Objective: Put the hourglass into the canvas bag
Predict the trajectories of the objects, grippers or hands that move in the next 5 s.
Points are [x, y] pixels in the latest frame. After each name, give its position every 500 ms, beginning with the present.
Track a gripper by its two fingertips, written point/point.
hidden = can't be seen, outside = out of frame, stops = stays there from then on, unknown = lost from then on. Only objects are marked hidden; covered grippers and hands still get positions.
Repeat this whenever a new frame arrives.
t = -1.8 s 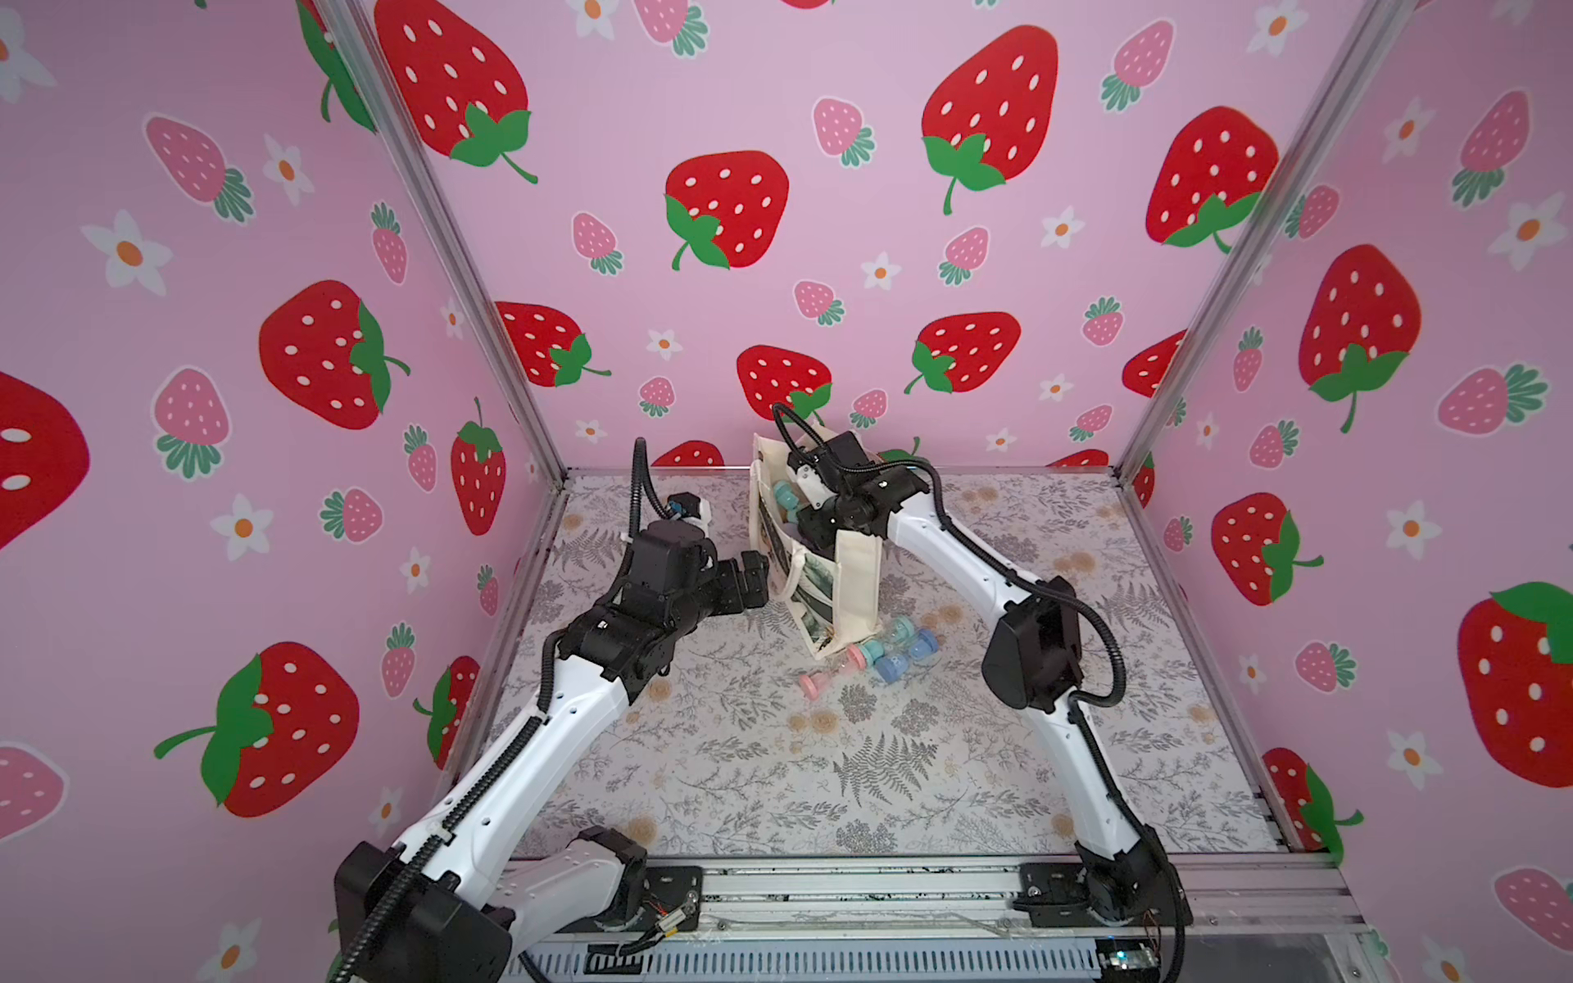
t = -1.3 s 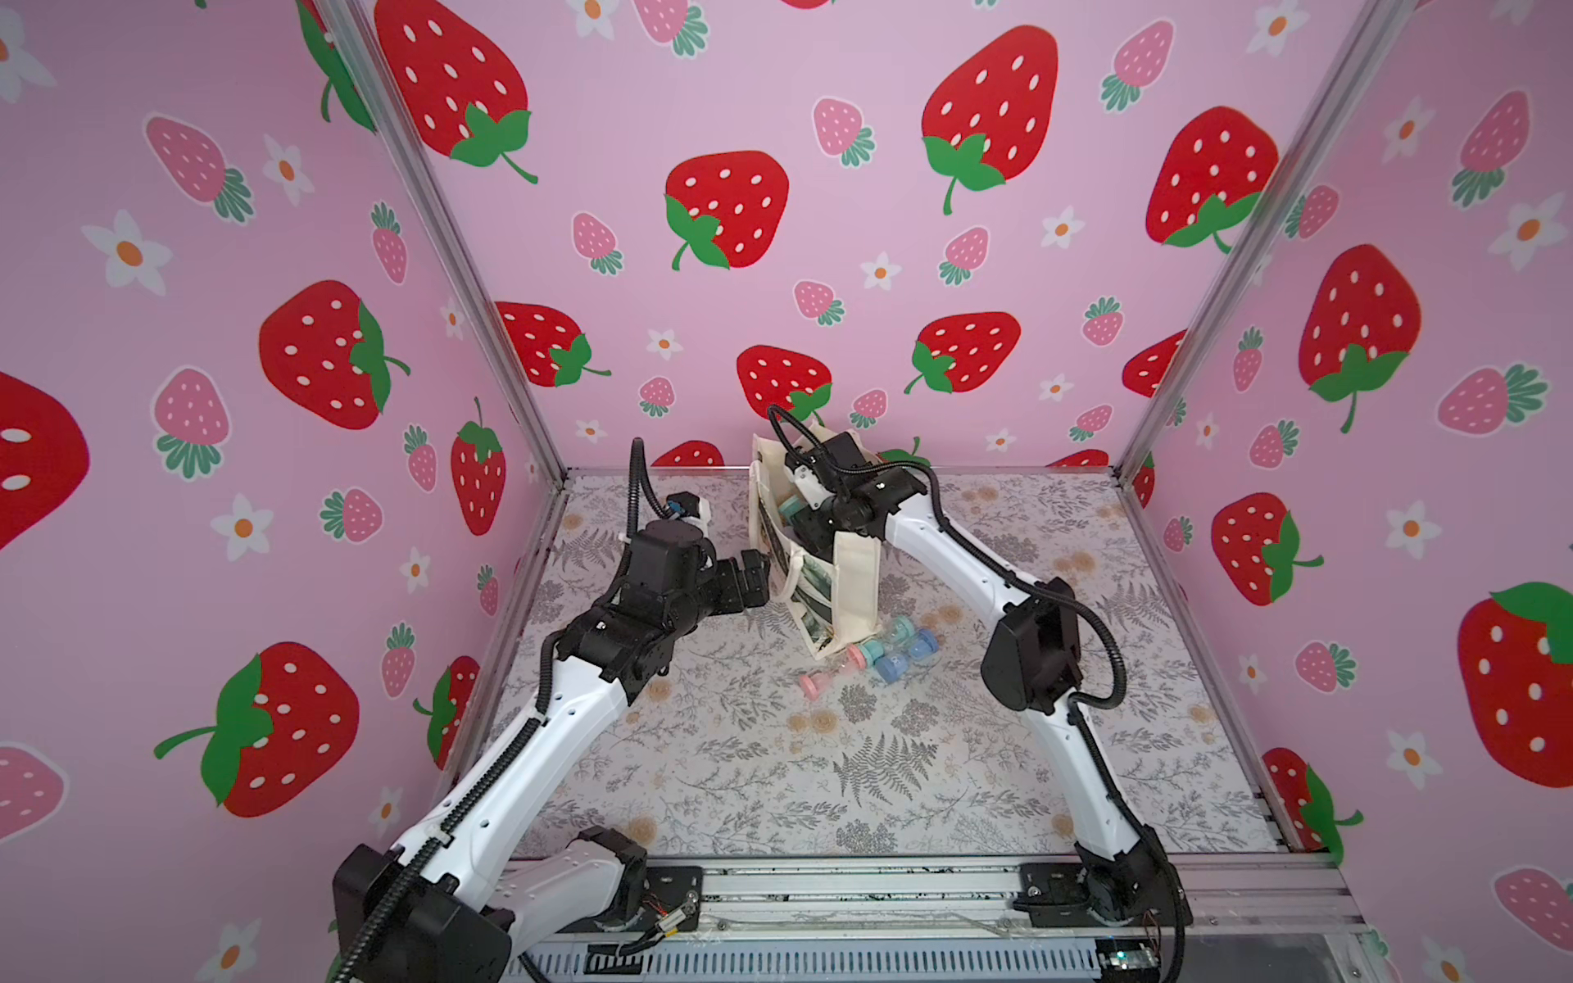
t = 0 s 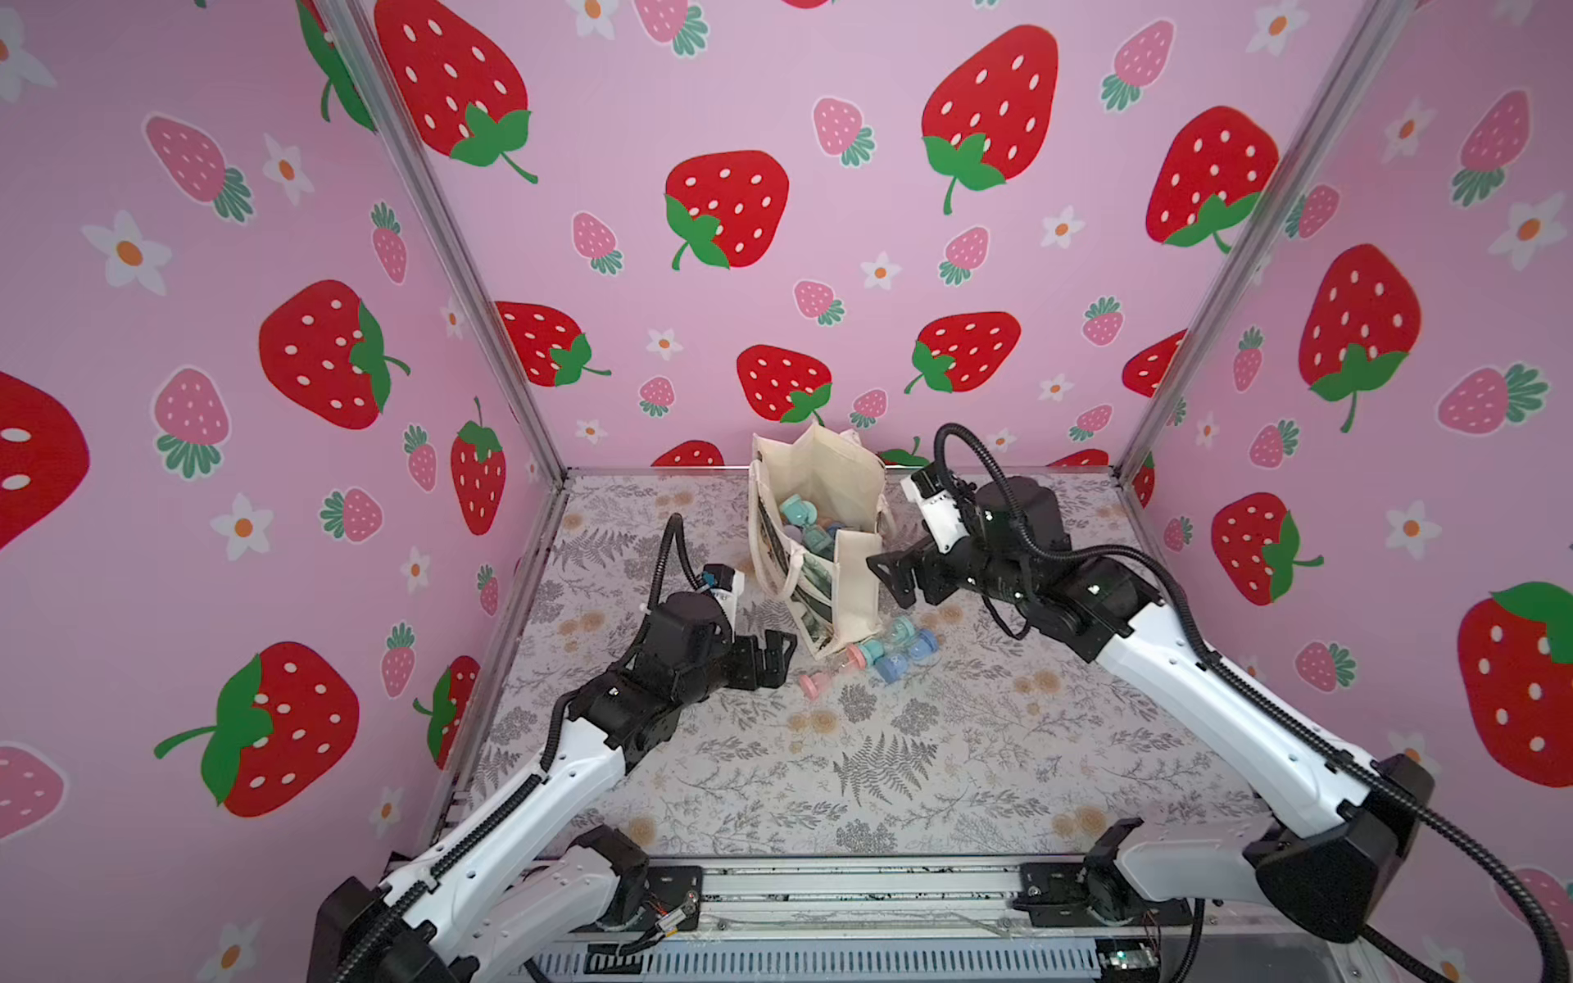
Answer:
pink hourglass: [833, 671] [833, 671] [833, 671] [833, 671] [833, 670] [831, 669] [830, 659] [829, 641] [833, 558] [829, 494] hidden
robot's left gripper: [737, 635]/[795, 640] [772, 679]/[824, 700] [790, 680]/[833, 705] [802, 679]/[835, 700] [808, 680]/[832, 695] [811, 684]/[832, 698] [807, 685]/[829, 698] [800, 672]/[823, 686] [811, 590]/[837, 602] [814, 520]/[841, 526] [811, 490]/[836, 493]
robot's right gripper: [868, 562]/[921, 527] [881, 649]/[929, 618] [882, 678]/[927, 651] [879, 668]/[922, 640] [879, 668]/[923, 640] [880, 667]/[923, 639] [882, 663]/[926, 634] [887, 635]/[935, 609] [904, 596]/[959, 572] [900, 566]/[959, 546] [889, 549]/[945, 533]

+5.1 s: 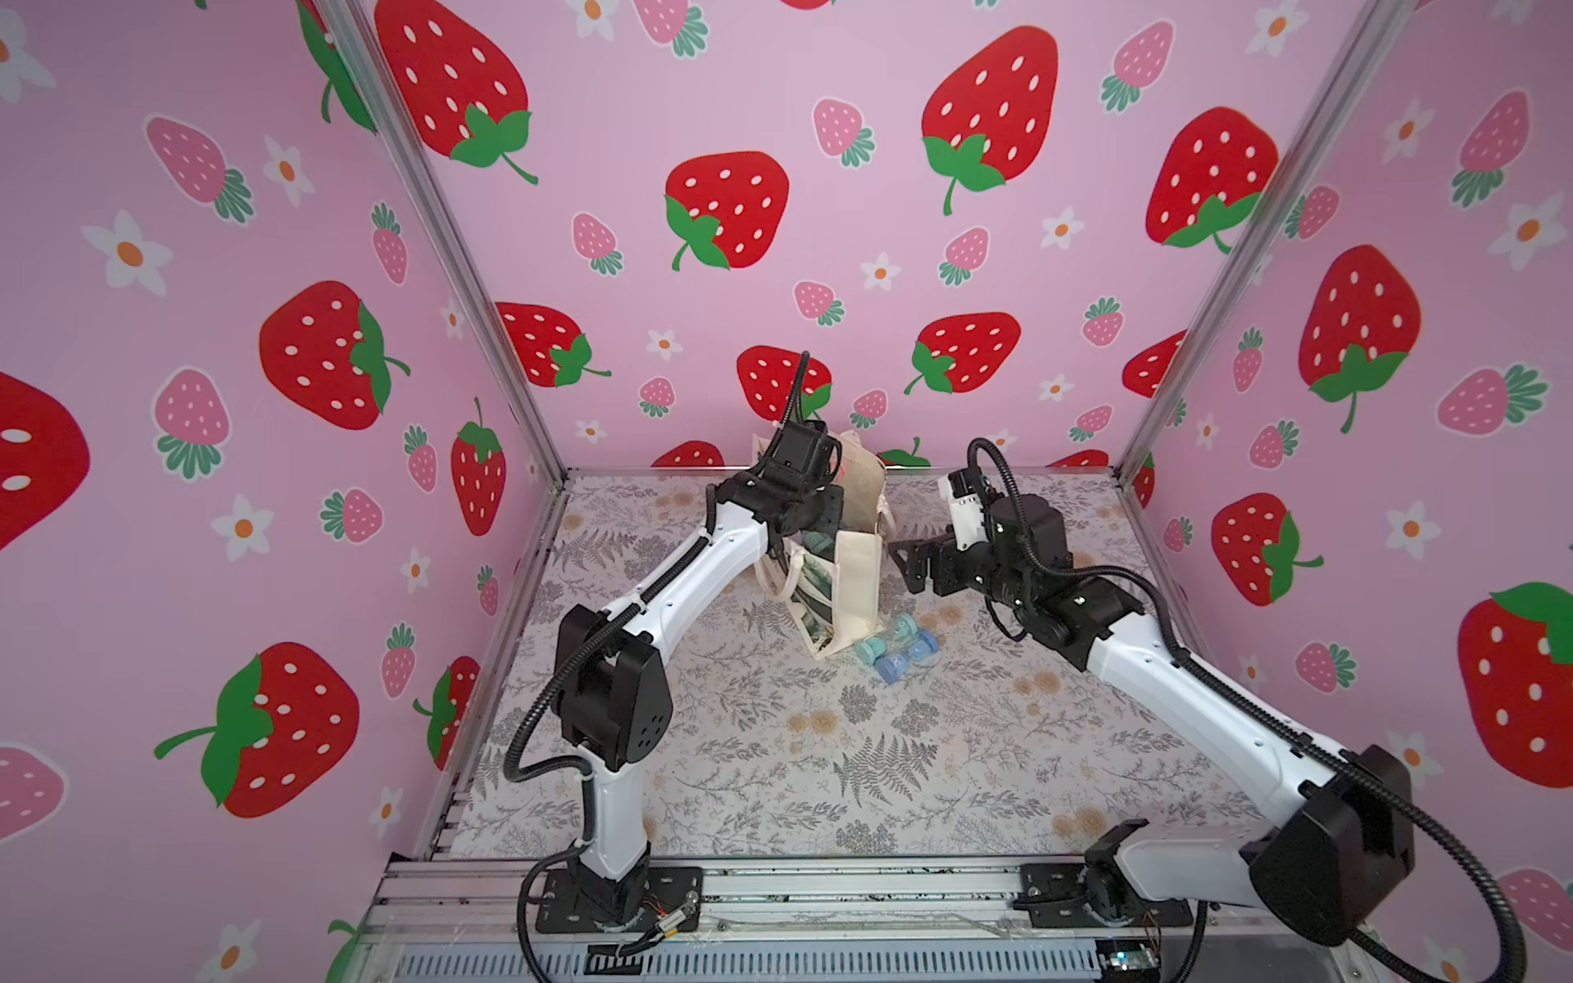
robot's left gripper: [810, 501]/[834, 504] [808, 516]/[830, 521] [805, 512]/[833, 519] [800, 477]/[844, 485] [791, 499]/[846, 510] [841, 608]/[890, 633] [870, 652]/[910, 678] [889, 645]/[922, 668] [884, 661]/[913, 679] stops
robot's right gripper: [891, 546]/[947, 530] [894, 539]/[948, 527] [899, 535]/[954, 523] [910, 532]/[966, 521] [926, 557]/[983, 549] [950, 617]/[1009, 613] [958, 672]/[1017, 673] stops

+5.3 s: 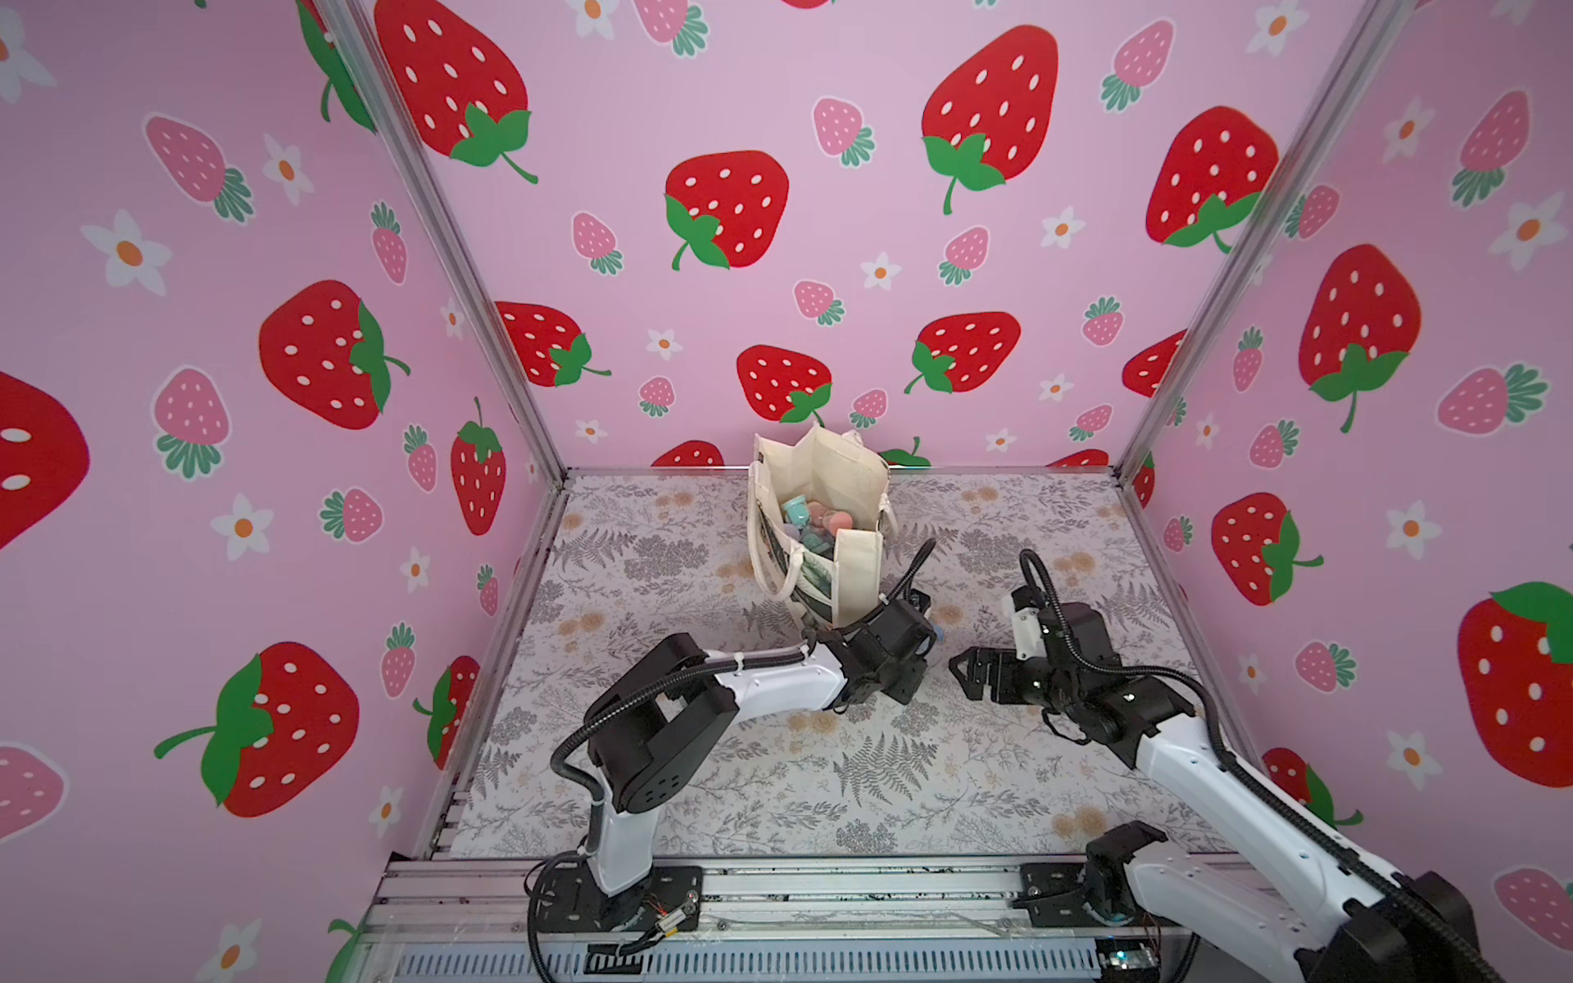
blue hourglass: [909, 651] [901, 614] [885, 569] [842, 492] [829, 465] hidden hidden [821, 526] stops
robot's left gripper: [894, 658]/[918, 672] [895, 634]/[921, 647] [862, 592]/[891, 605] [817, 513]/[848, 518] [809, 484]/[837, 487] [813, 521]/[838, 525] [810, 522]/[836, 527] [795, 480]/[830, 485] [777, 502]/[817, 508] [817, 586]/[854, 604] [846, 627]/[879, 648]
robot's right gripper: [952, 664]/[1006, 667] [955, 649]/[1008, 648] [945, 619]/[991, 608] [918, 570]/[960, 557] [906, 551]/[946, 539] [902, 548]/[941, 537] [900, 548]/[939, 537] [904, 545]/[945, 534] [922, 562]/[968, 552] [926, 614]/[973, 608] [926, 647]/[973, 642]

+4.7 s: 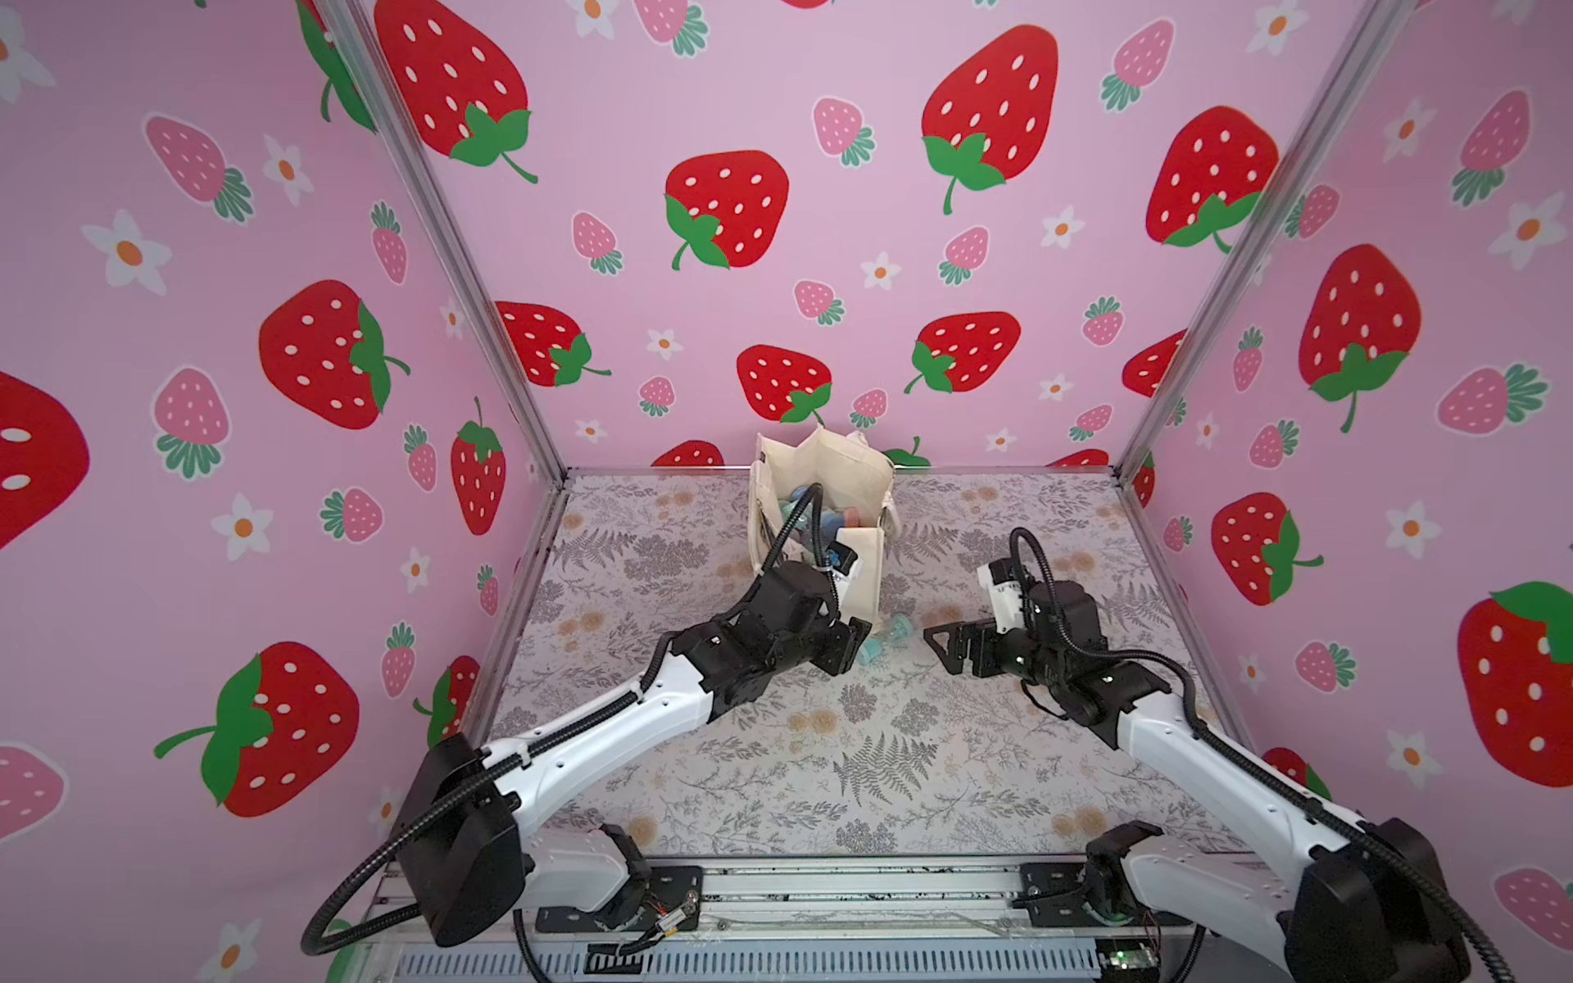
teal hourglass: [882, 641] [882, 641] [882, 641] [885, 640] [888, 638] [889, 633] [880, 609] [850, 558] [836, 472] hidden hidden
robot's left gripper: [836, 608]/[870, 628] [850, 635]/[881, 655] [856, 635]/[887, 654] [859, 647]/[884, 663] [867, 654]/[886, 667] [873, 652]/[893, 665] [860, 634]/[882, 647] [824, 581]/[850, 595] [814, 503]/[840, 511] [810, 496]/[833, 498] [810, 524]/[831, 527]
robot's right gripper: [926, 633]/[973, 627] [926, 651]/[973, 646] [927, 650]/[973, 647] [927, 652]/[973, 649] [928, 651]/[974, 649] [932, 644]/[978, 641] [937, 616]/[981, 605] [915, 589]/[956, 572] [893, 546]/[937, 526] [882, 525]/[930, 508] [879, 527]/[926, 511]

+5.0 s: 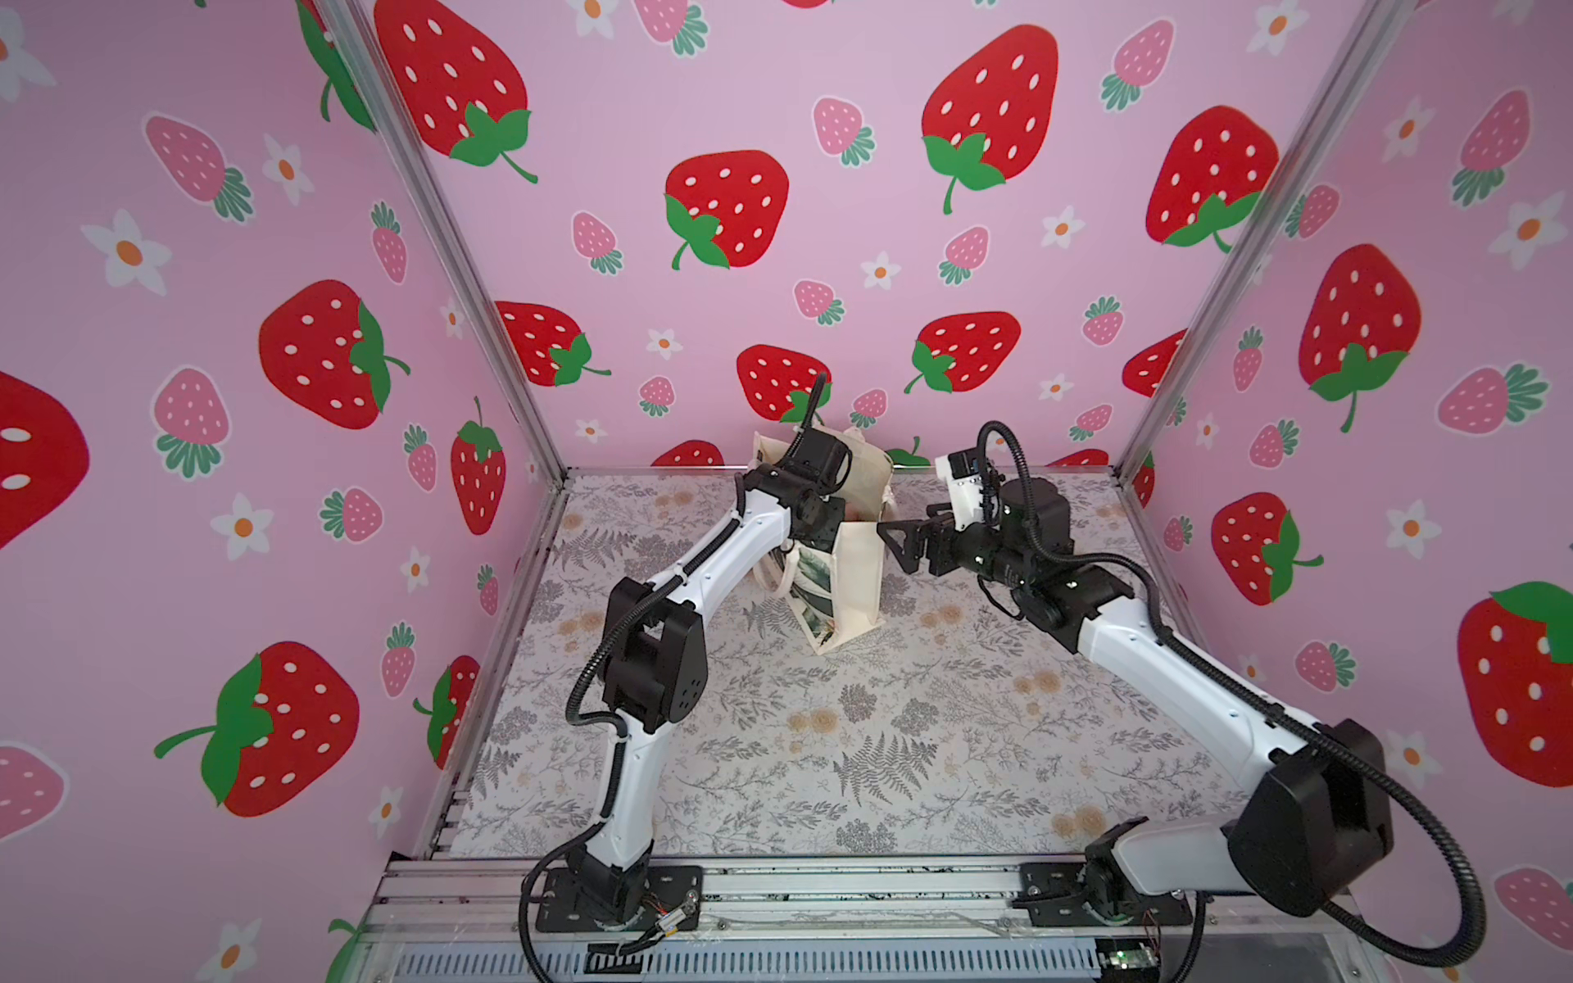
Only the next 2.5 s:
robot's left gripper: [810, 523]/[831, 526] [805, 524]/[836, 529] [792, 478]/[838, 483] [674, 513]/[747, 508] [591, 636]/[653, 620] [617, 623]/[676, 614]
robot's right gripper: [879, 527]/[926, 511] [880, 525]/[928, 510] [893, 514]/[943, 498] [976, 512]/[1043, 509] [1070, 602]/[1137, 615] [1058, 622]/[1121, 631]

